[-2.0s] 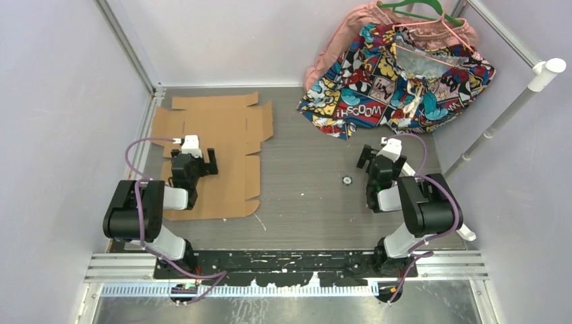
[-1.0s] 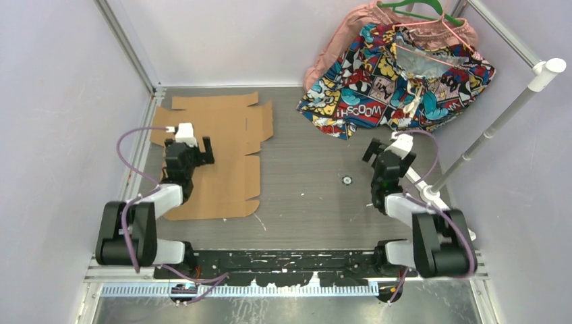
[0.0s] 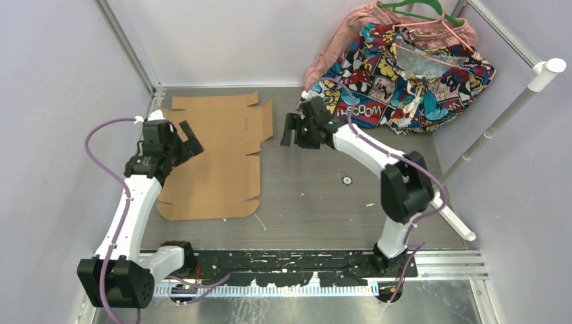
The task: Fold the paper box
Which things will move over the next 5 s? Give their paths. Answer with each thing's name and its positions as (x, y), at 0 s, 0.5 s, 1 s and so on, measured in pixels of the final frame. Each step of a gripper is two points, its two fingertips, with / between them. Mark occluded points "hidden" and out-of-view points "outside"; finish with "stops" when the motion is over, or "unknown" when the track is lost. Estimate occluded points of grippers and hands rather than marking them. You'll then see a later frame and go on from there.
brown cardboard box blank: (211, 156) (211, 156) (211, 156) (211, 156) (211, 156) (215, 157) (227, 154) (260, 155) (282, 155) (273, 143) (273, 143)
robot's left gripper: (175, 158)/(200, 145) (166, 165)/(191, 151) (160, 166)/(184, 151) (160, 165)/(185, 150) (162, 165)/(186, 150) (163, 165)/(187, 150) (170, 166)/(193, 150) (179, 170)/(200, 153) (184, 176)/(204, 159) (187, 186)/(206, 169) (191, 186)/(210, 169)
robot's right gripper: (283, 143)/(302, 146) (271, 132)/(289, 133) (262, 120)/(279, 121) (262, 123)/(274, 125) (263, 124)/(268, 125) (269, 129)/(270, 130) (285, 128)/(286, 129) (326, 156)/(327, 157) (336, 181)/(336, 181) (307, 165)/(318, 179) (271, 195)/(284, 183)

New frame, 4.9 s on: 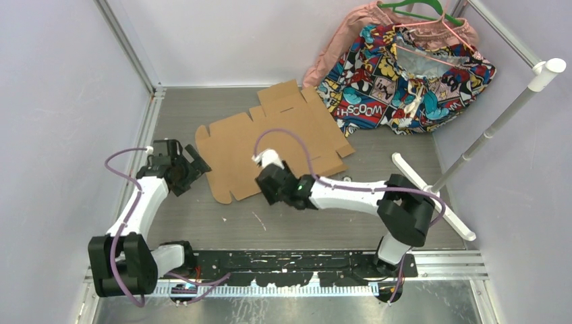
brown cardboard box blank: (273, 143) (273, 142) (273, 140) (272, 140) (270, 146) (267, 152) (258, 152) (245, 149) (245, 156) stops
robot's left gripper: (190, 187)/(209, 169) (190, 183)/(209, 166) (189, 182)/(207, 165) (193, 178)/(209, 160) (199, 173)/(213, 154) (204, 169)/(212, 158) (204, 156)/(204, 156) (190, 145)/(191, 145) (193, 146)/(193, 145) (197, 136)/(198, 136) (203, 132)/(203, 131)
robot's right gripper: (271, 190)/(286, 180) (265, 198)/(272, 183) (256, 190)/(258, 183) (259, 186)/(259, 185) (254, 189)/(254, 189) (248, 198)/(249, 197) (239, 199)/(242, 194) (248, 180)/(261, 169) (281, 149)/(295, 144) (281, 166)/(292, 164) (269, 192)/(278, 190)

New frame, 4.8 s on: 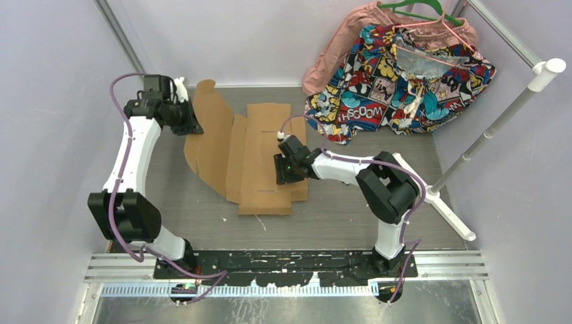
brown cardboard box blank: (248, 154) (252, 153) (257, 153) (259, 152) (261, 154) (265, 159) (267, 163) (258, 163) (263, 161) (272, 164) (267, 168)
robot's left gripper: (201, 131)/(202, 131) (210, 131)/(210, 131) (218, 120)/(218, 120) (220, 116)/(220, 116) (221, 120)/(223, 120) (223, 130)/(225, 131) (226, 134)/(227, 134) (222, 132)/(223, 132) (239, 129)/(239, 130) (250, 131)/(251, 132) (253, 139)/(254, 139)
robot's right gripper: (278, 183)/(288, 181) (250, 222)/(259, 217) (271, 167)/(282, 164) (286, 142)/(296, 142) (279, 185)/(286, 183) (263, 199)/(269, 198) (267, 190)/(275, 189) (291, 167)/(300, 168) (287, 178)/(295, 179) (275, 185)/(281, 186) (262, 184)/(266, 185)

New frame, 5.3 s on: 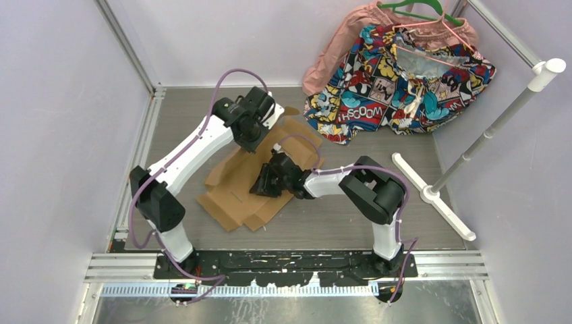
robot's right gripper: (252, 191)/(258, 193) (265, 181)/(274, 183) (288, 142)/(297, 145) (286, 133)/(294, 132) (291, 129)/(299, 127) (286, 122)/(293, 119) (286, 125)/(290, 123) (284, 129)/(286, 127) (273, 143)/(276, 142) (274, 151)/(278, 149) (290, 143)/(296, 142)

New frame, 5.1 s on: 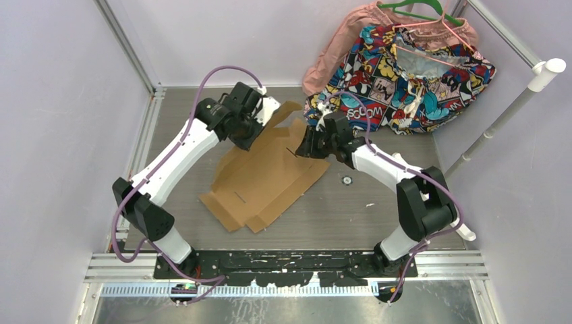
robot's left gripper: (250, 145)/(250, 146) (249, 147)/(249, 147) (249, 150)/(250, 151) (249, 151)/(250, 152) (251, 153)/(251, 153) (254, 154)/(255, 155) (257, 156)/(258, 157) (260, 158)/(260, 158) (263, 160)/(263, 160) (267, 160)/(268, 161) (268, 160)/(269, 160)
robot's right gripper: (297, 152)/(304, 153) (314, 172)/(323, 174) (316, 186)/(323, 189) (321, 178)/(330, 181) (326, 173)/(330, 174) (320, 167)/(323, 167) (316, 167)/(318, 166) stops

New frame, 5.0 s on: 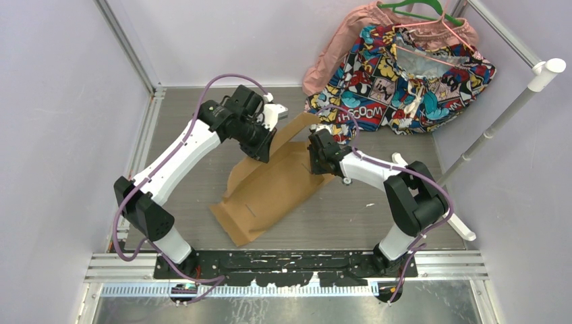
robot's right gripper: (313, 169)/(316, 169) (313, 170)/(316, 169) (312, 170)/(316, 170) (312, 172)/(318, 171) (311, 170)/(319, 169) (318, 160)/(327, 160) (320, 187)/(325, 187) (323, 213)/(327, 212) (318, 217)/(322, 217) (309, 208)/(313, 207) (304, 203)/(308, 202)

